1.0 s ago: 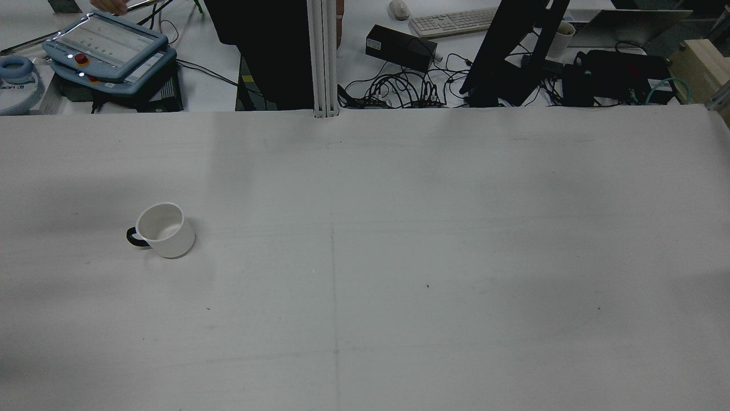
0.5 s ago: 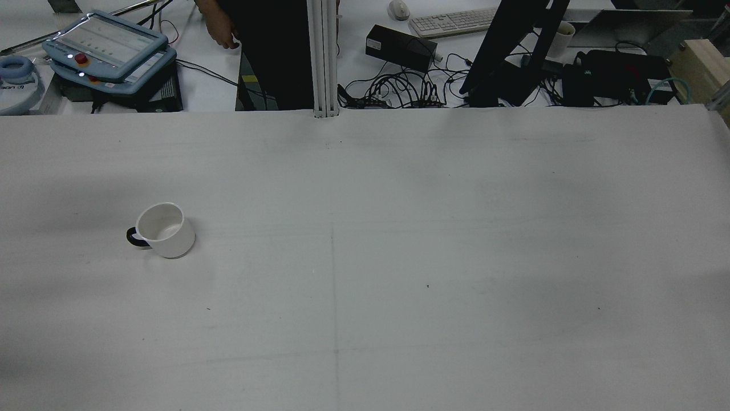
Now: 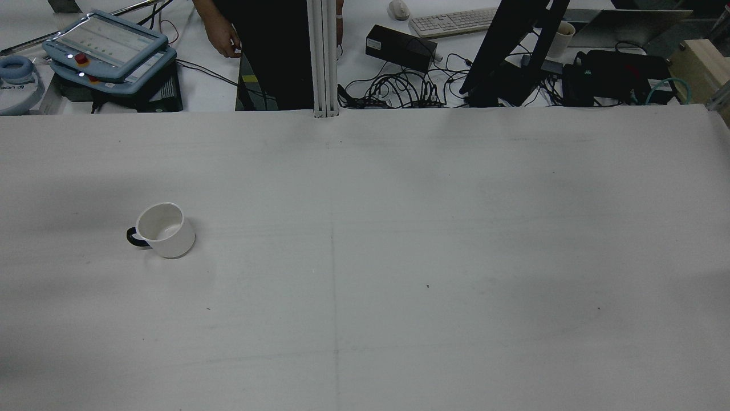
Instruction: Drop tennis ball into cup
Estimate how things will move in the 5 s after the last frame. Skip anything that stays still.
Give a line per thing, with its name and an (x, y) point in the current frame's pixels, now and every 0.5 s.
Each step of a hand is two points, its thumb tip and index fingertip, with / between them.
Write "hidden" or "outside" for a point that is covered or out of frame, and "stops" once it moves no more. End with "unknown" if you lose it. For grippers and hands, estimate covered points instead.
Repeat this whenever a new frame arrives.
yellow tennis ball: hidden hidden hidden hidden (74, 137) (111, 160) (130, 160) (129, 152) (136, 161) (162, 216) (165, 231)
black and white robot hand: outside outside outside outside (111, 163)/(119, 132) (144, 185)/(153, 156) (160, 182)/(168, 156) (159, 172)/(167, 128) (160, 165)/(169, 101) (159, 163)/(164, 93) outside
human hand on the left: (241, 47)/(237, 56) (238, 45)/(237, 55) (236, 45)/(235, 54) (234, 47)/(230, 56) (232, 49)/(226, 58) (217, 22)/(210, 25) (224, 9)/(218, 6) (230, 26)/(224, 26) (238, 39)/(232, 42) (237, 37)/(232, 40) (243, 42)/(237, 44)
human hand on the right: (339, 37)/(336, 47) (338, 37)/(336, 47) (338, 38)/(335, 48) (338, 37)/(335, 47) (338, 37)/(335, 47) (302, 49)/(309, 59) (283, 53)/(293, 63) outside outside outside (338, 25)/(335, 35)

